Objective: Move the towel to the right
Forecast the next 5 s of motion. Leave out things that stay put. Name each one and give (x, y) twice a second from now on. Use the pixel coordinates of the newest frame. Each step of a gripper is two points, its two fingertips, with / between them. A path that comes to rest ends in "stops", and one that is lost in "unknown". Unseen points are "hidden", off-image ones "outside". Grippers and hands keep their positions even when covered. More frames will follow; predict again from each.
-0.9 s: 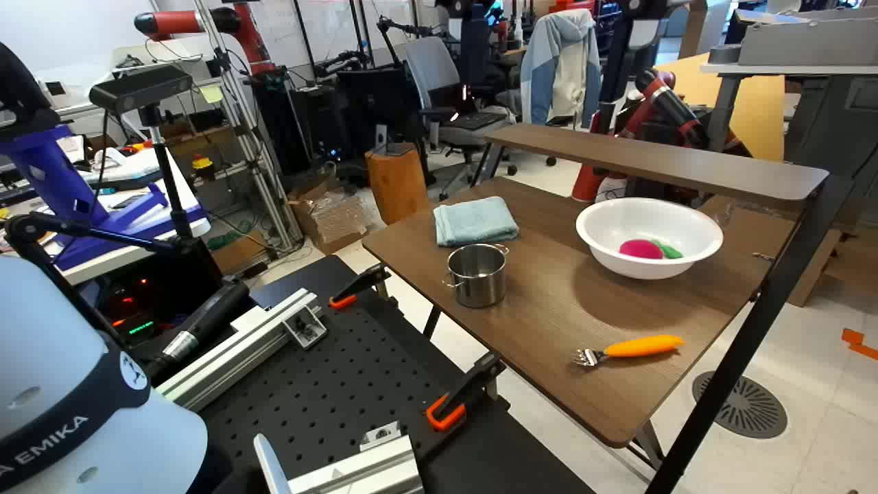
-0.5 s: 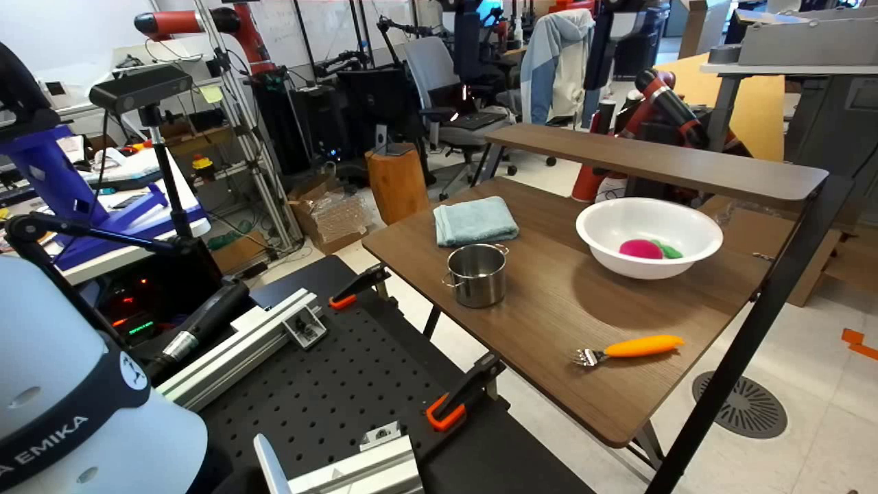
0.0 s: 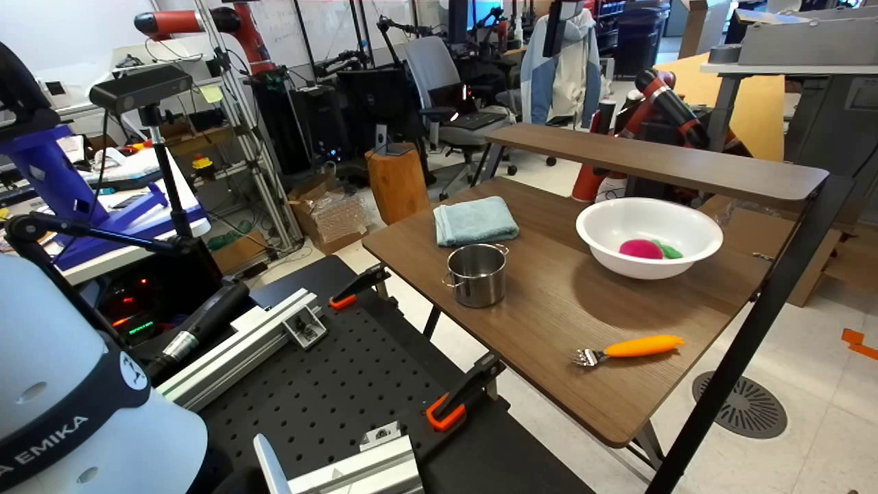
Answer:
light blue folded towel: (475, 221) (475, 221) (475, 221) (475, 221) (475, 221) (475, 221) (475, 221) (475, 221) (475, 222) (480, 224) (492, 228)
gripper: (551, 56)/(464, 45) (515, 82)/(455, 75) (477, 132)/(430, 127) (479, 187)/(438, 181) (482, 203)/(446, 197) (489, 203)/(454, 197) (489, 202)/(455, 196) (484, 208)/(450, 202) (488, 216)/(455, 210) (494, 221)/(461, 214) (507, 227)/(474, 220)

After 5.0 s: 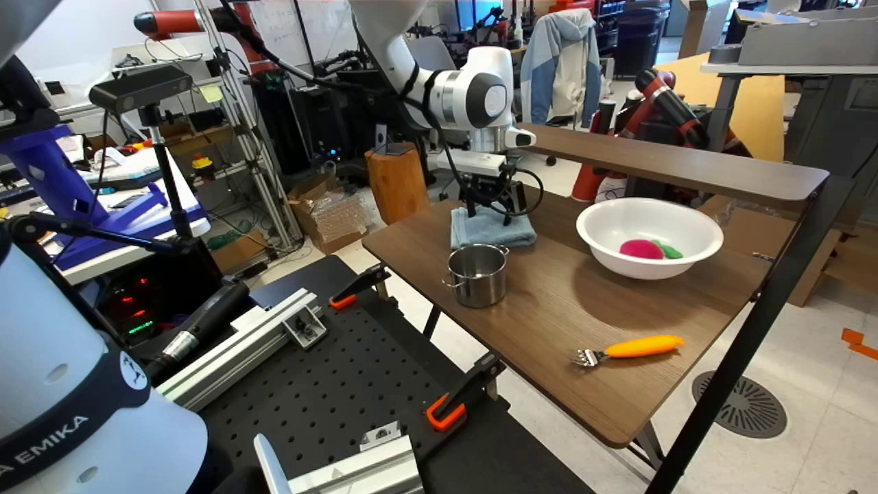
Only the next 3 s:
light blue folded towel: (492, 228) (504, 237) (508, 250) (524, 268) (541, 281) (545, 281) (549, 281)
small steel pot: (476, 274) (476, 274) (476, 281) (479, 300) (479, 317) (474, 323) (468, 329)
gripper: (507, 227)/(474, 220) (522, 242)/(488, 233) (523, 255)/(488, 245) (535, 268)/(498, 255) (569, 292)/(529, 270) (572, 291)/(533, 265) (547, 237)/(509, 217)

